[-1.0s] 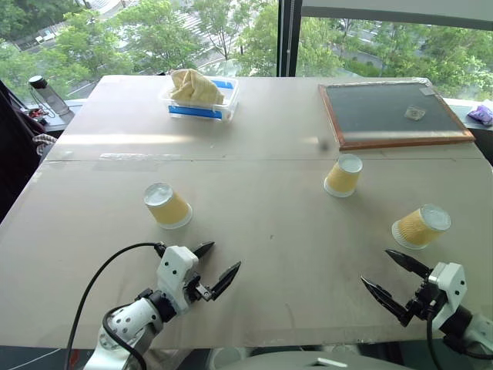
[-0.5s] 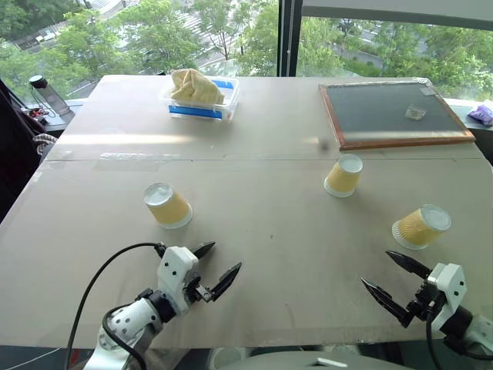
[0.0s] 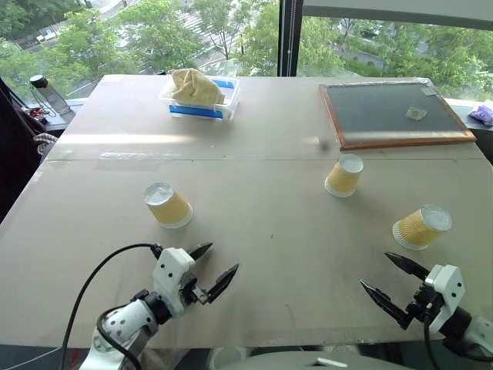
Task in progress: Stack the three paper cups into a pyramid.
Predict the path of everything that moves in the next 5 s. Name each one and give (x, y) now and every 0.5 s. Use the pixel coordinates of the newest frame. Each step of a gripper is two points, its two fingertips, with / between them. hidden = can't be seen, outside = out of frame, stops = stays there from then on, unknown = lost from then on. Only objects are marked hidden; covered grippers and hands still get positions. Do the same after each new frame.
yellow paper cup: (344, 176) (344, 176) (344, 176) (344, 174) (280, 175) (272, 179) (268, 182) (268, 182) (267, 182) (262, 182) (268, 182)
yellow paper cup: (421, 227) (421, 227) (425, 228) (425, 228) (421, 227) (421, 227) (421, 227) (421, 227) (416, 223) (386, 203) (306, 183)
left gripper: (213, 243)/(239, 264) (222, 214)/(240, 242) (241, 178)/(252, 213) (239, 169)/(250, 203) (193, 166)/(210, 198) (219, 167)/(232, 204) (250, 167)/(258, 207) (267, 169)/(270, 211) (262, 170)/(266, 211) (245, 169)/(258, 204) (202, 194)/(230, 216)
right gripper: (360, 280)/(384, 253) (345, 226)/(376, 204) (329, 173)/(359, 158) (333, 166)/(355, 159) (266, 172)/(288, 158) (299, 188)/(324, 164) (352, 192)/(390, 171) (408, 201)/(457, 198) (398, 208)/(434, 210) (375, 193)/(402, 193) (294, 178)/(316, 170)

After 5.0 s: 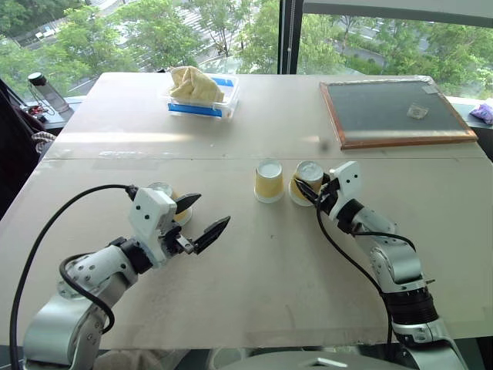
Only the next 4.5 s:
yellow paper cup: (306, 183) (295, 181) (294, 181) (297, 181) (297, 181) (297, 181) (302, 181) (297, 181) stops
yellow paper cup: (168, 207) (165, 207) (166, 207) (167, 207) (167, 205) (169, 203) (226, 148) (269, 131) (277, 141) (284, 150)
left gripper: (202, 194)/(230, 216) (215, 198)/(240, 226) (196, 192)/(227, 216) (165, 188)/(204, 201) (149, 194)/(189, 197) (151, 191)/(183, 191) (216, 134)/(242, 143) (265, 116)/(286, 132) (276, 125)/(292, 143) (285, 126)/(300, 156)
right gripper: (294, 178)/(316, 170) (283, 176)/(304, 169) (292, 191)/(314, 177) (316, 223)/(337, 198) (338, 247)/(354, 208) (341, 258)/(356, 212) (361, 233)/(388, 197) (373, 236)/(409, 204) (372, 245)/(410, 212) (371, 252)/(411, 218)

